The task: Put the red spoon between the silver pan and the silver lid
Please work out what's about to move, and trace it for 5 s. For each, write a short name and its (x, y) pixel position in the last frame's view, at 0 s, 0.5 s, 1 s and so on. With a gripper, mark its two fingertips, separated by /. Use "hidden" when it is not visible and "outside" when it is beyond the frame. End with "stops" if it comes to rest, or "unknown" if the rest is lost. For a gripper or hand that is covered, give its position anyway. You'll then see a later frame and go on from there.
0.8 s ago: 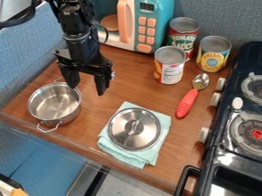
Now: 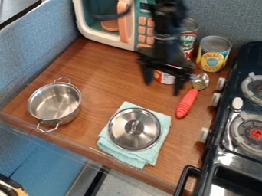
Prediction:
red-handled spoon: (192, 96) (192, 96) (192, 96) (189, 94) (183, 81) (178, 74) (162, 75) (136, 71) (106, 66) (103, 68) (130, 80)
orange and white labeled can: (169, 65) (169, 65) (169, 65) (169, 65) (167, 65) (162, 63) (145, 63) (119, 63) (91, 62) (81, 60) (80, 60)
black robot gripper: (148, 85)/(176, 95) (164, 98)/(193, 107) (171, 102)/(194, 110) (174, 102)/(191, 109) (172, 91)/(187, 96) (168, 86)/(183, 88) (152, 86)/(167, 89) (127, 82)/(141, 84) (98, 77)/(111, 79) (93, 76)/(106, 80) (118, 88)/(131, 93)

